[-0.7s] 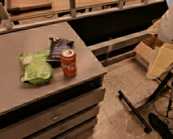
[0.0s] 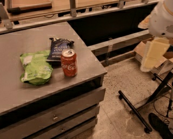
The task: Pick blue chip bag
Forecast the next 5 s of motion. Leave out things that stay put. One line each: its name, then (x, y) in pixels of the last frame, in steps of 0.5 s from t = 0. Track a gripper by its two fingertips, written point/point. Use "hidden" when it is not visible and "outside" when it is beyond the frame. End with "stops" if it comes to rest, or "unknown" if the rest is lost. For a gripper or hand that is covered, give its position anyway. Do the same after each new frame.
robot gripper: (138, 26)/(144, 70) (126, 17)/(137, 61) (114, 8)/(130, 51) (101, 1)/(122, 41) (88, 0)/(113, 39) (81, 2)/(110, 38) (78, 5)/(109, 40) (65, 14)/(99, 43) (56, 20)/(91, 44) (49, 24)/(85, 44) (45, 29)/(80, 47)

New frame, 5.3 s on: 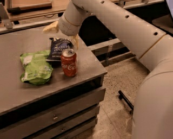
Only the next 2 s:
blue chip bag: (60, 51) (59, 50) (55, 49) (56, 44) (56, 35)
robot gripper: (42, 32)/(78, 49) (50, 39)/(73, 49) (57, 43)/(66, 49) (60, 40)/(64, 43) (60, 29)/(63, 32)

